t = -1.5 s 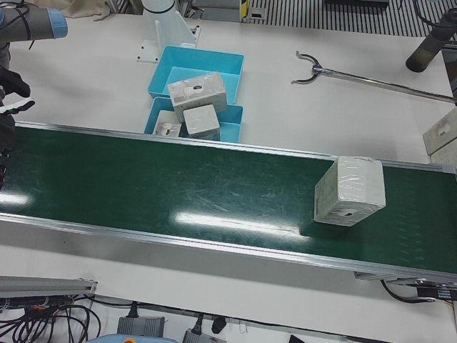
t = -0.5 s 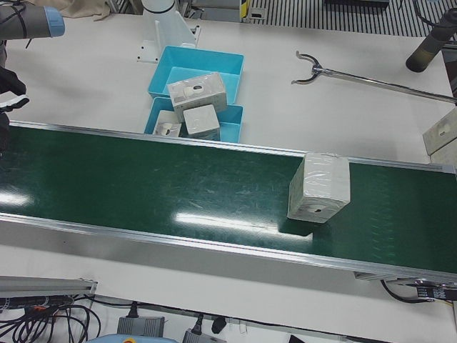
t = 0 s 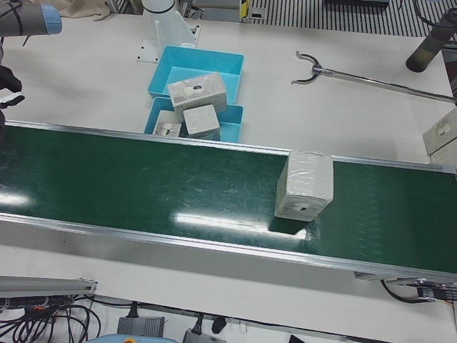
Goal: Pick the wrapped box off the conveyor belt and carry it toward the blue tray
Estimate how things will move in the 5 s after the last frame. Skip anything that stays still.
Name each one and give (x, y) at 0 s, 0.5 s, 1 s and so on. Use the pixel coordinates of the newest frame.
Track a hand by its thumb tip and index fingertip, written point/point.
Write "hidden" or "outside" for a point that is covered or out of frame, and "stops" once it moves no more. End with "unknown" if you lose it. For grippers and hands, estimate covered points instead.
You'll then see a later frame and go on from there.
plastic-wrapped white box: (304, 186) (290, 184) (276, 183) (262, 181) (247, 179) (232, 178) (217, 176) (203, 175) (189, 173) (175, 171) (162, 170)
five-fingered robot hand: (24, 97)/(0, 175) (31, 107)/(0, 183) (38, 117)/(0, 191) (59, 114)/(14, 195) (71, 111)/(26, 197) (74, 109)/(33, 198) (76, 109)/(36, 199) (74, 111)/(33, 200) (71, 112)/(29, 201) (67, 113)/(24, 202) (63, 114)/(20, 203)

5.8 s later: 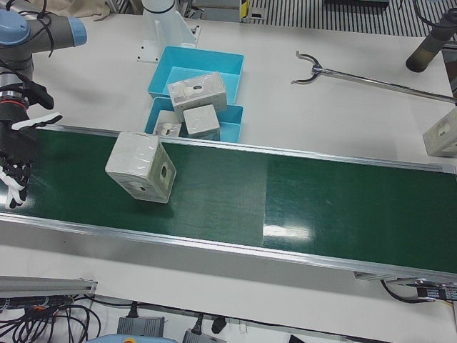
plastic-wrapped white box: (141, 168) (128, 166) (114, 165) (101, 163) (89, 161) (77, 160) (65, 158) (55, 154) (59, 130) (77, 110) (106, 94)
five-fingered robot hand: (62, 116)/(18, 204) (64, 117)/(20, 205) (65, 118)/(23, 205) (66, 118)/(24, 205) (67, 116)/(25, 205) (68, 119)/(30, 202) (70, 126)/(39, 196) (70, 126)/(48, 188) (57, 91)/(56, 164) (70, 67)/(76, 144) (105, 54)/(107, 128)

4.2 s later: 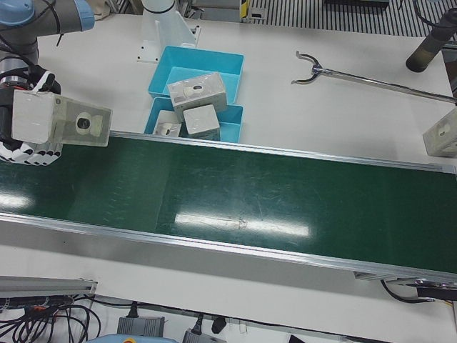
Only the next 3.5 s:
plastic-wrapped white box: (61, 119) (90, 103) (120, 86) (147, 84) (168, 92) (173, 96) (178, 99) (181, 101)
plastic-wrapped white box: hidden hidden hidden hidden (455, 224) (448, 219) (440, 215) (436, 212)
metal reacher tool: (368, 81) (368, 81) (368, 81) (368, 81) (368, 81) (364, 79) (361, 78) (358, 77)
five-fingered robot hand: (51, 74)/(59, 153) (86, 61)/(90, 137) (121, 48)/(121, 121) (149, 46)/(150, 119) (168, 49)/(174, 125) (171, 42)/(178, 123) (174, 34)/(182, 121) (176, 29)/(185, 120)

